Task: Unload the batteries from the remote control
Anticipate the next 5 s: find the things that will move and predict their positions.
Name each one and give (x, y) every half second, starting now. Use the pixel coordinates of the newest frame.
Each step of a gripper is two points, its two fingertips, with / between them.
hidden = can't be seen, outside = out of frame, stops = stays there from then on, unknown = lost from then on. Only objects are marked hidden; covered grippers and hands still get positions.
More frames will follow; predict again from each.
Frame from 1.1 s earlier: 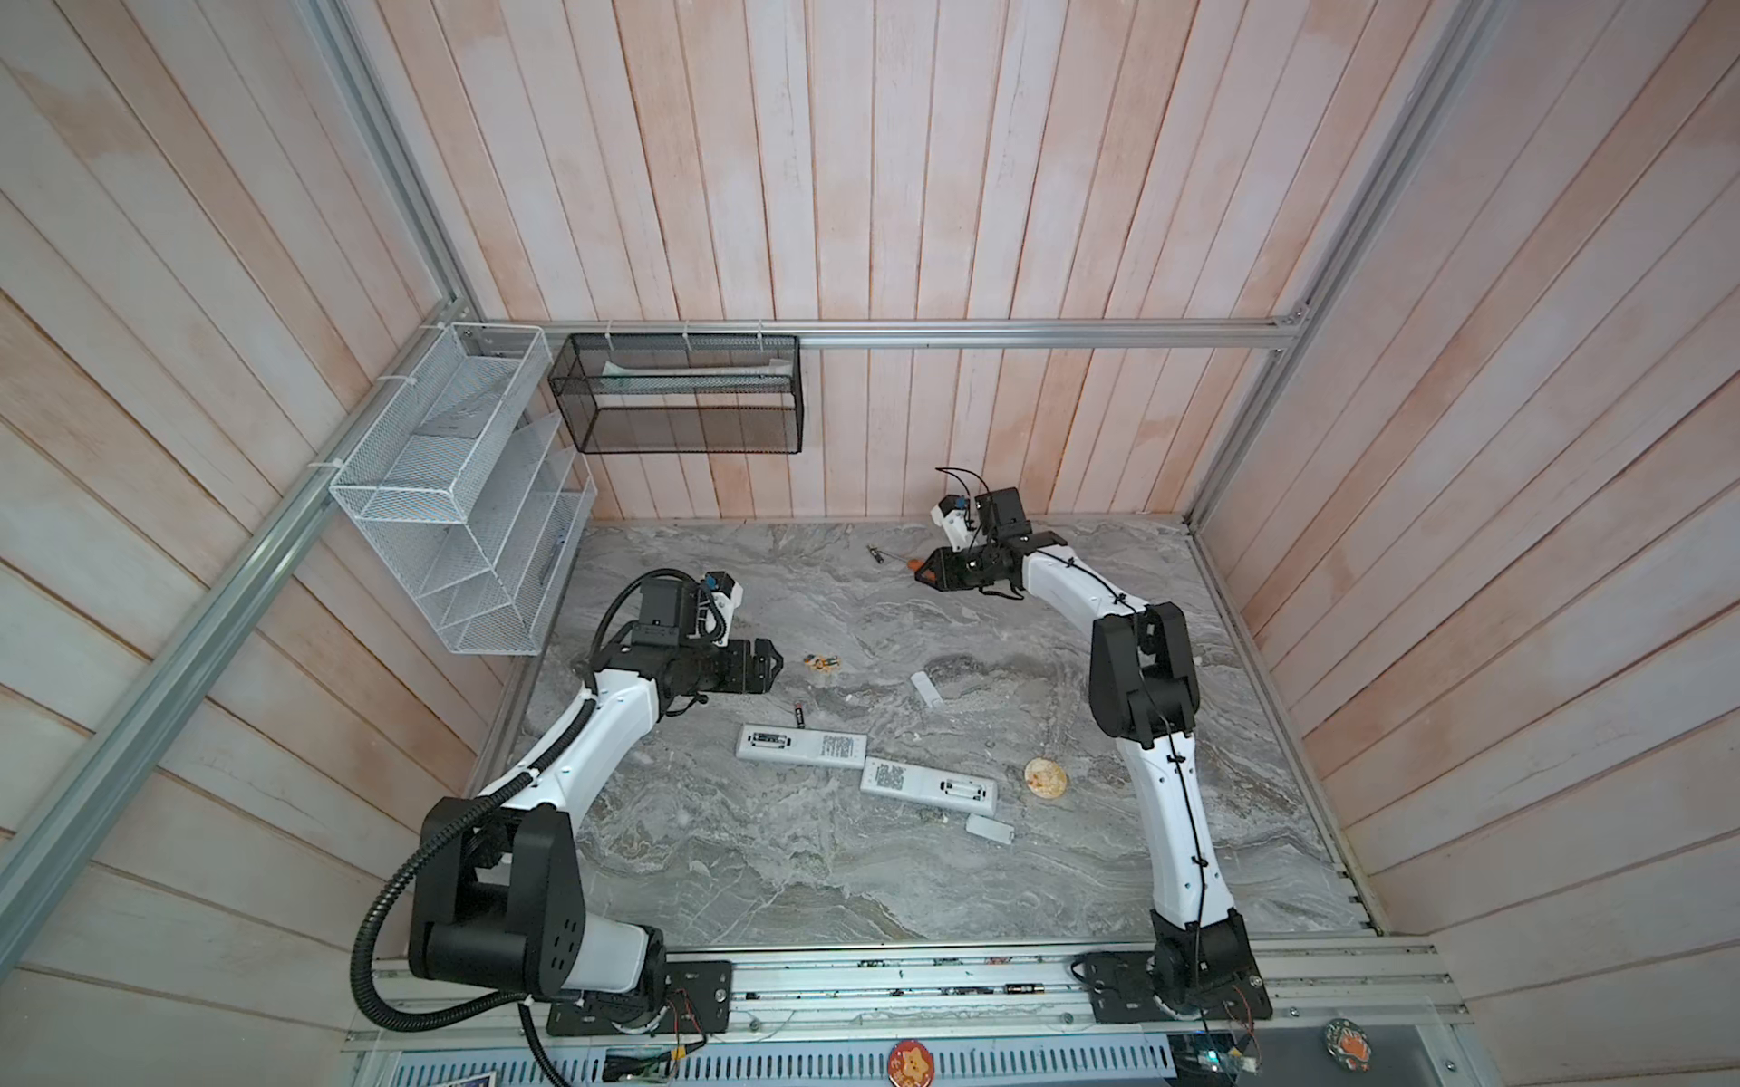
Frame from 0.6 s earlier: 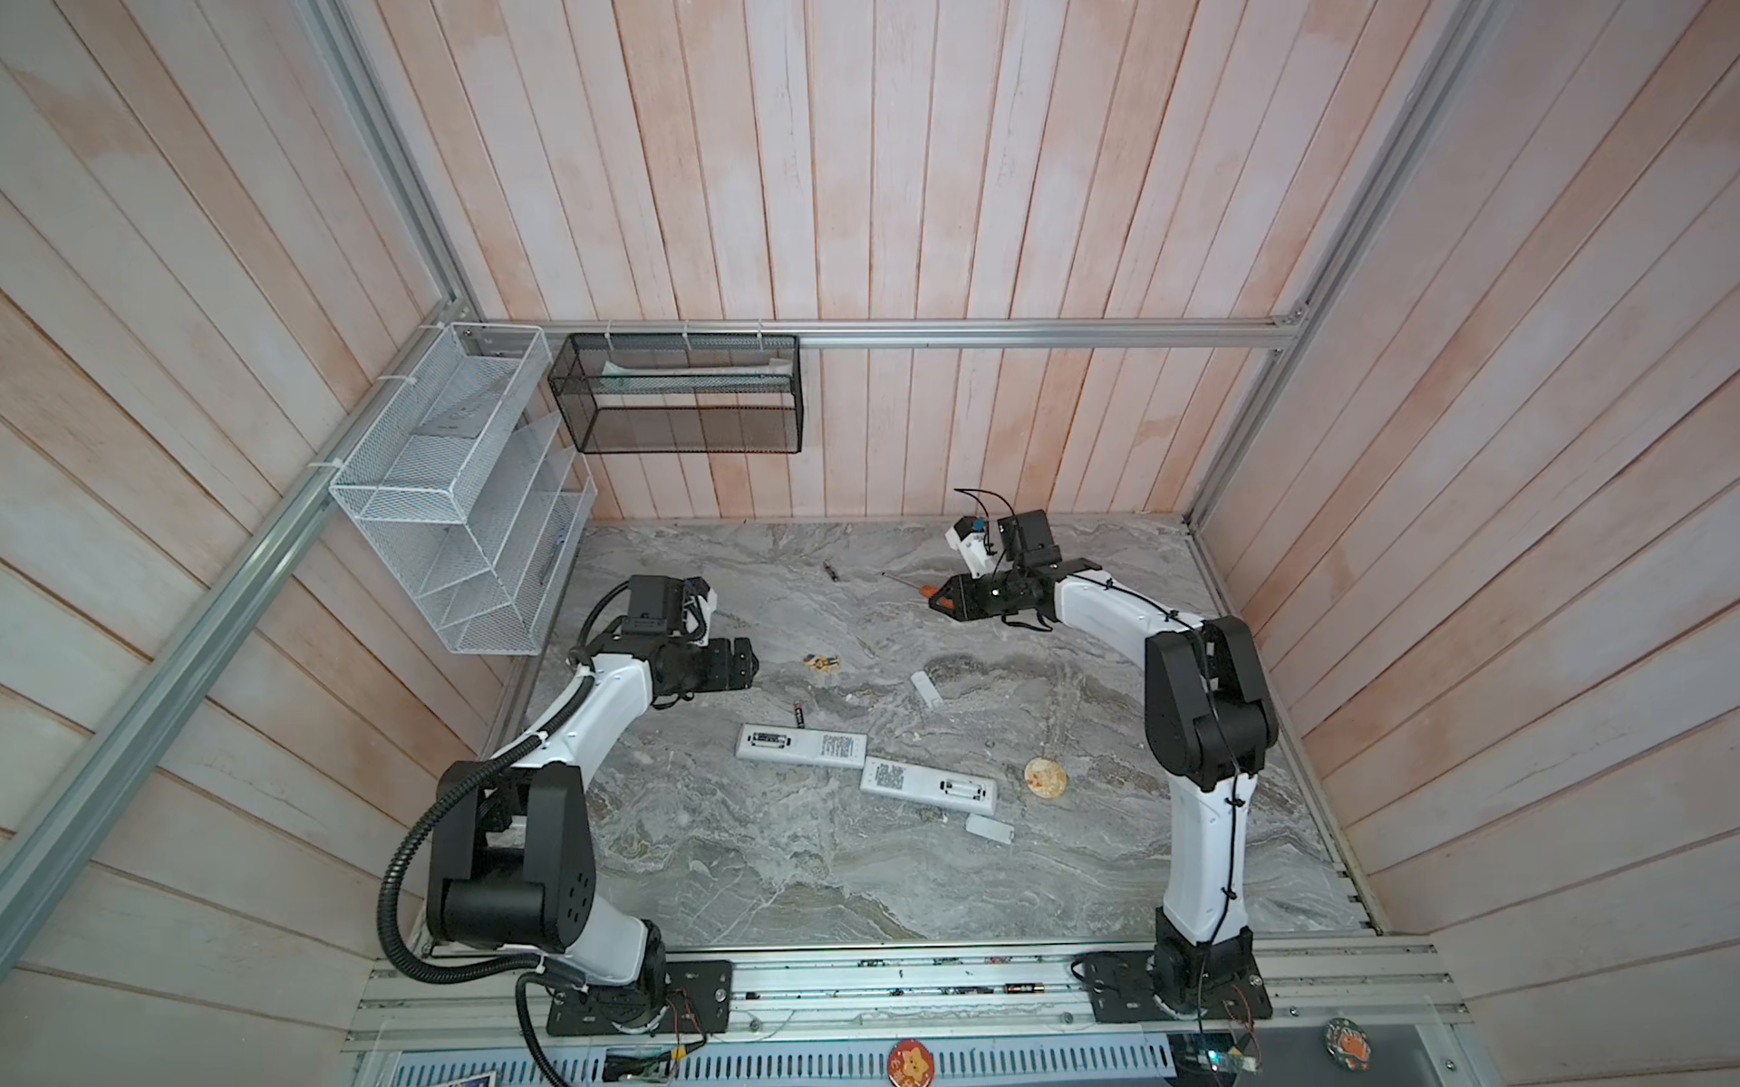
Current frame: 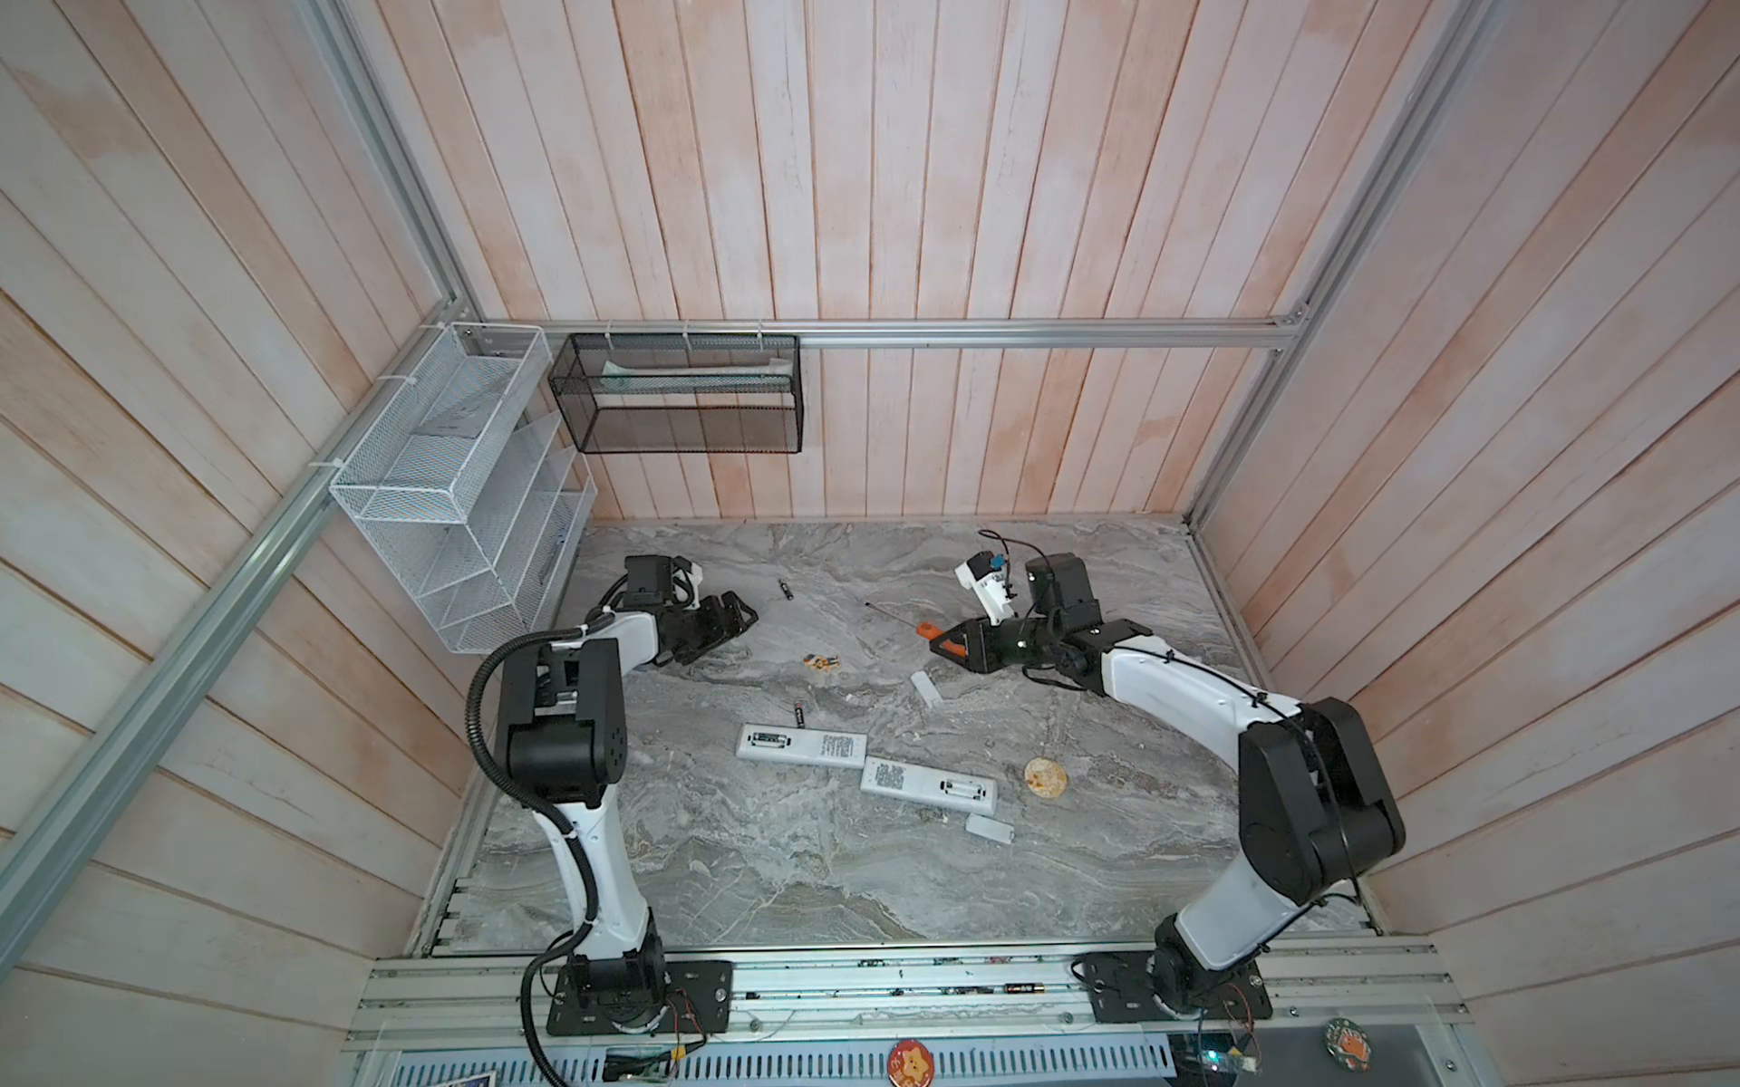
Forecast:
orange-handled screwdriver: (919, 628) (892, 777) (895, 818) (882, 777) (862, 770) (841, 760) (820, 749) (813, 758) (821, 757) (837, 759) (822, 740)
small dark battery: (786, 587) hidden hidden hidden hidden (714, 618) (708, 623) (699, 628) (689, 632) (680, 637) (670, 642)
robot's left gripper: (718, 638)/(756, 616) (724, 621)/(760, 600) (728, 616)/(763, 596) (728, 629)/(764, 609) (724, 708)/(763, 683) (724, 720)/(763, 697) (730, 720)/(766, 699) (740, 730)/(775, 710) (747, 730)/(780, 713) (774, 744)/(808, 730) (747, 721)/(783, 705)
robot's right gripper: (930, 646)/(939, 644) (907, 790)/(913, 780) (924, 851)/(932, 841) (916, 781)/(926, 774) (890, 776)/(900, 768) (849, 775)/(862, 768) (833, 761)/(845, 755) (821, 769)/(833, 764) (824, 766)/(837, 762) (855, 767)/(867, 763) (832, 749)/(845, 745)

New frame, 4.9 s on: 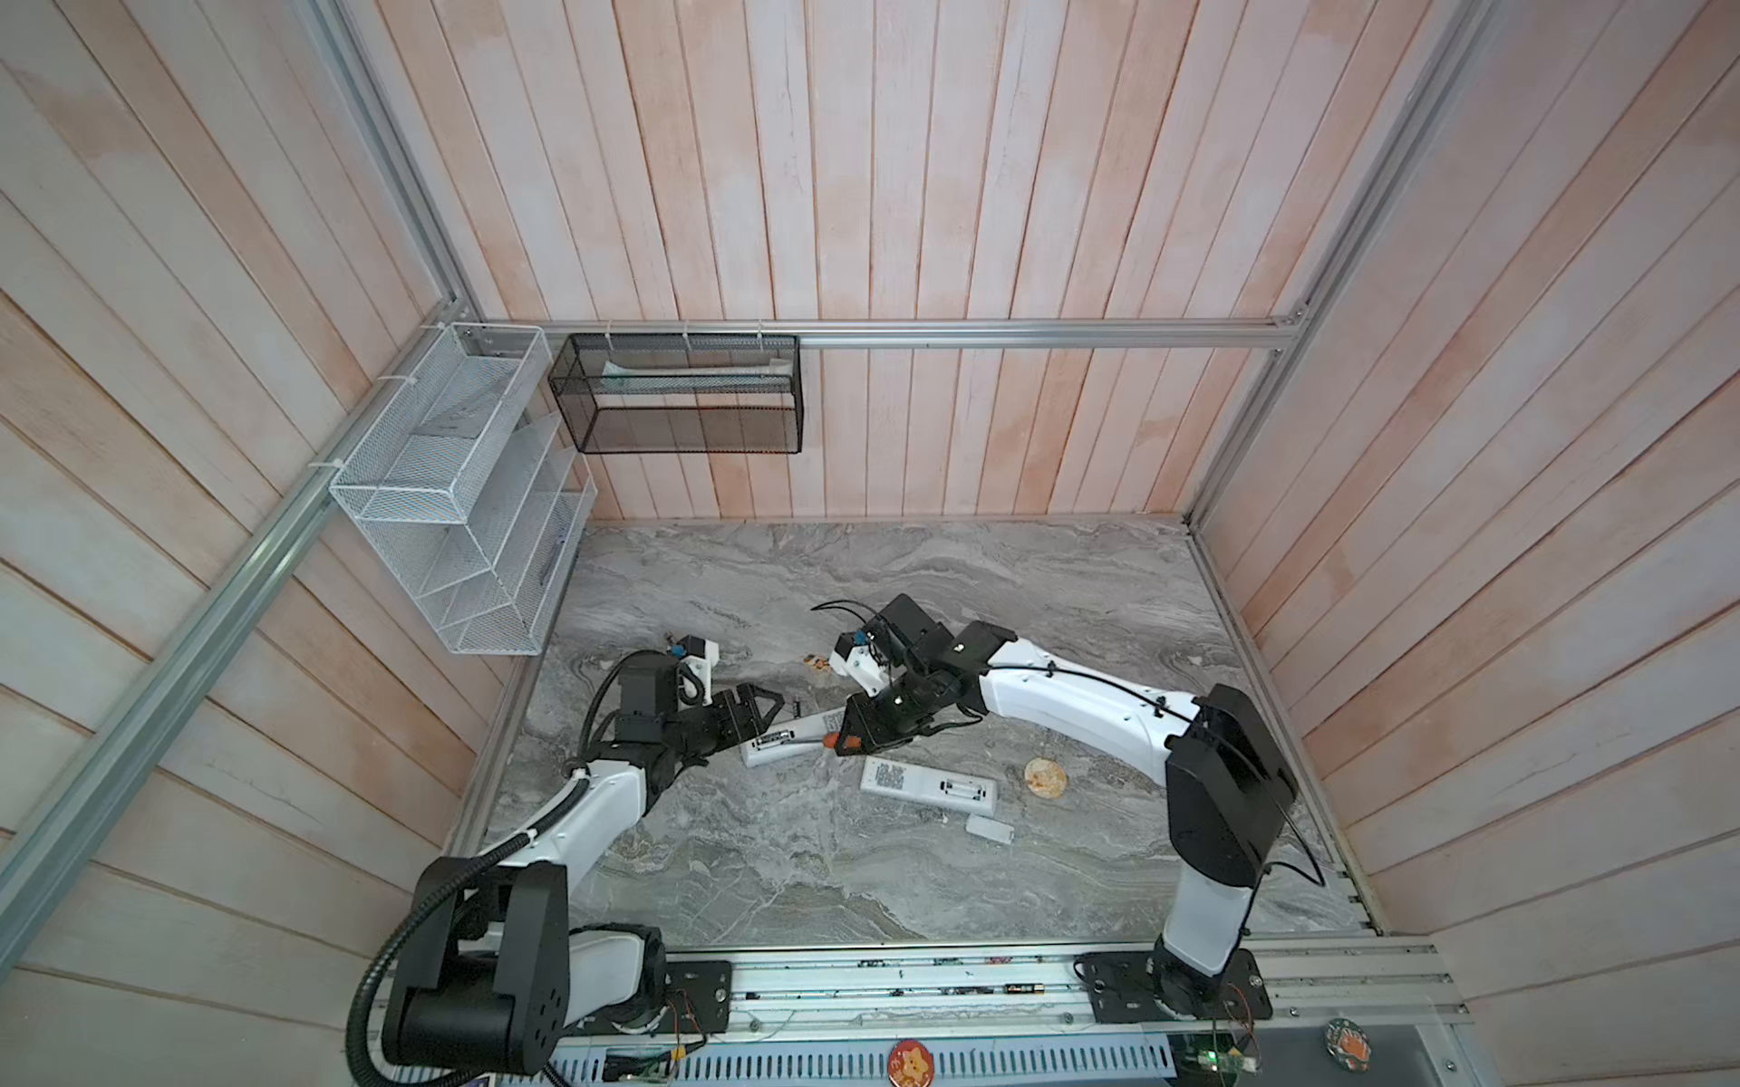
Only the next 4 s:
orange-handled screwdriver: (824, 742) (815, 733) (805, 755) (852, 686) (950, 656) (969, 702) (957, 728) stops
robot's left gripper: (745, 716)/(782, 701) (752, 722)/(786, 707) (759, 722)/(790, 708) (754, 708)/(789, 693) (739, 701)/(782, 684) (711, 698)/(756, 675) (651, 648)/(711, 632) (619, 665)/(684, 654) (649, 663)/(713, 663)
robot's right gripper: (837, 751)/(849, 747) (826, 741)/(839, 738) (811, 790)/(824, 785) (857, 711)/(870, 708) (975, 669)/(988, 668) (968, 713)/(994, 712) (1070, 612)/(1131, 614) (1094, 665)/(1154, 664) (1094, 664)/(1156, 659)

